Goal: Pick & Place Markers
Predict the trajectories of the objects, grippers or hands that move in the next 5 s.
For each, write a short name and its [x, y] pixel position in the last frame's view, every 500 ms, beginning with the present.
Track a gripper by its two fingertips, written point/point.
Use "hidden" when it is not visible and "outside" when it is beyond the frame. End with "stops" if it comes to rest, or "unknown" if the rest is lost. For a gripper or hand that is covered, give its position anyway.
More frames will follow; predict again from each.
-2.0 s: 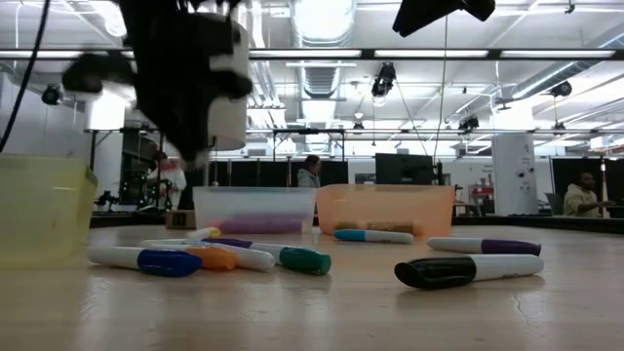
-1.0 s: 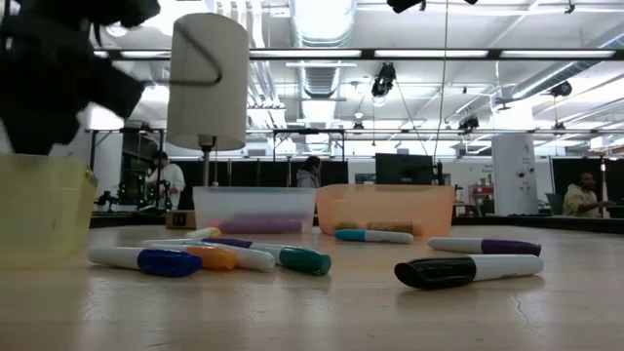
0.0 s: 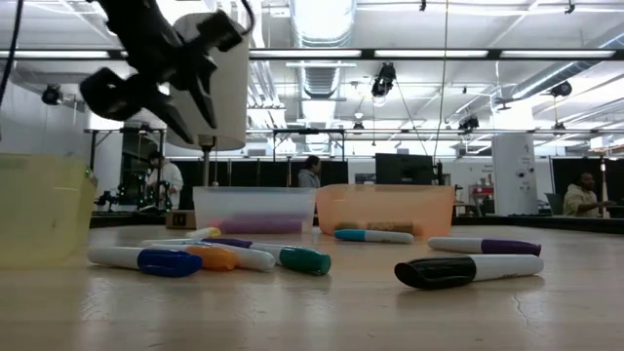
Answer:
yellow-capped marker: [203, 234] [203, 234] [203, 234] [207, 228] [225, 192] [220, 134] [168, 88] [70, 79] [18, 135] hidden hidden
robot's left gripper: [197, 137]/[216, 125] [216, 198]/[236, 192] [204, 230]/[223, 228] [207, 239]/[210, 239] [230, 193]/[233, 192] [235, 133]/[237, 131] [182, 90]/[184, 88] [72, 76]/[72, 74] [6, 152]/[6, 151] outside [12, 191]/[8, 191]
robot's right gripper: outside outside outside outside outside outside outside outside [525, 57]/[517, 63] [545, 65]/[534, 72] [553, 114]/[542, 120]

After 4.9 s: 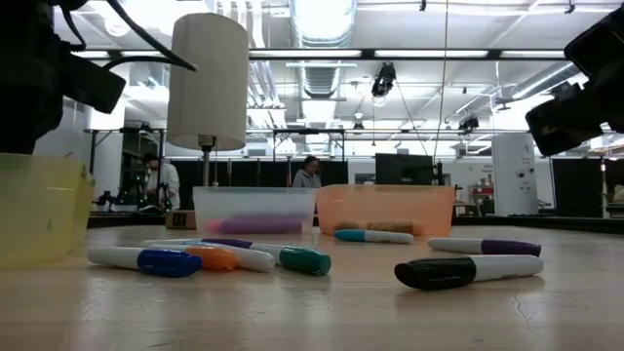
purple-capped marker: [198, 246] [198, 246] [198, 246] [198, 246] [198, 245] [199, 245] [191, 219] [131, 118] hidden hidden hidden
robot's left gripper: [10, 196]/[7, 196] [67, 135]/[62, 126] [210, 42]/[201, 22] [236, 162]/[235, 156] [216, 226]/[209, 224] [206, 256]/[199, 257] [205, 220]/[203, 220] [143, 123]/[142, 121] [32, 177]/[31, 176] [9, 202]/[6, 199] [55, 161]/[51, 153]

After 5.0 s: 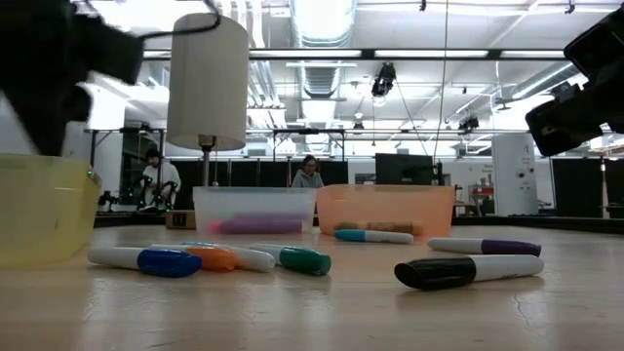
green-capped marker: [289, 257] [289, 257] [289, 257] [296, 256] [305, 254] [300, 242] [238, 190] [177, 138] [140, 106] hidden hidden
robot's left gripper: [55, 161]/[51, 153] [223, 48]/[224, 30] [291, 102]/[293, 87] [308, 158]/[300, 145] [285, 243]/[270, 240] [294, 254]/[290, 255] [300, 210]/[300, 209] [209, 106]/[209, 105] [72, 121]/[71, 119] outside outside

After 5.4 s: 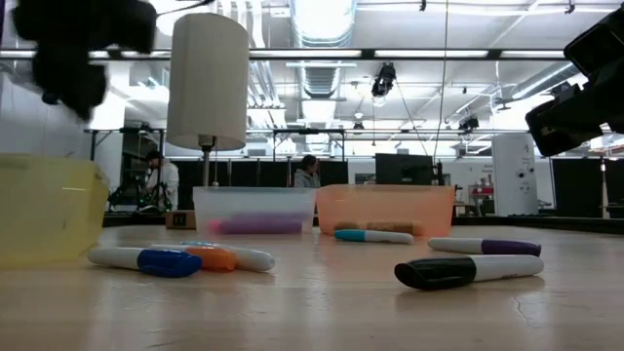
light-blue-capped marker: [230, 255] [230, 255] [230, 255] [230, 255] [229, 255] [231, 255] [242, 250] [245, 203] [150, 147] [79, 122] hidden
robot's left gripper: [87, 115]/[86, 97] [242, 20]/outside [300, 47]/[299, 20] [266, 169]/[258, 159] [248, 212]/[230, 207] [233, 253]/[212, 254] [236, 254]/[232, 255] [247, 203]/[245, 203] [132, 124]/[131, 123] [39, 155]/[36, 153] [31, 179]/[27, 173]

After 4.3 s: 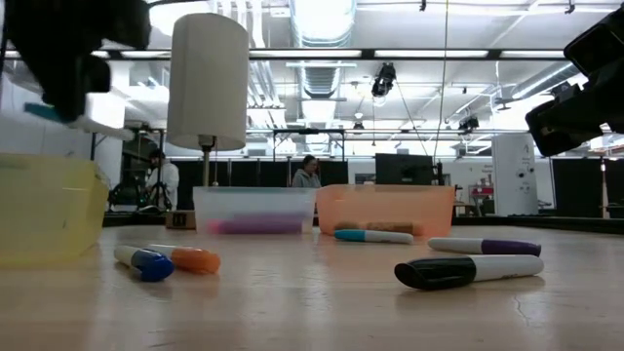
dark-blue-capped marker: [143, 261] [143, 261] [143, 261] [143, 261] [144, 261] [145, 261] [144, 260] [156, 198] [143, 131] hidden hidden
yellow plastic bin: [51, 210] [51, 210] [51, 210] [51, 210] [56, 210] [62, 210] [68, 210] stops
robot's left gripper: [77, 121]/[76, 118] [21, 180]/[18, 177] [43, 159]/[37, 150] [182, 48]/[169, 27] [223, 105]/[203, 97] [163, 225]/[130, 226] [145, 263]/[129, 265] [158, 204]/[151, 204] [151, 136]/[147, 136] [88, 146]/[85, 145] [46, 180]/[35, 175]

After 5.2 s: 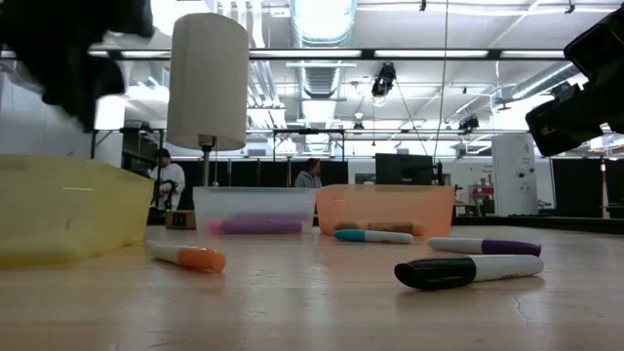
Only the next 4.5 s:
orange-capped marker: [187, 257] [187, 257] [187, 257] [195, 256] [227, 228] [210, 147] [129, 148] [80, 148] hidden hidden
robot's left gripper: [90, 129]/[77, 116] [233, 16]/outside [240, 155]/[218, 148] [226, 260]/[193, 266] [264, 246]/[260, 248] [211, 129]/[210, 128] [111, 95]/[111, 93] [94, 185]/[95, 182] [111, 142]/[114, 124] outside

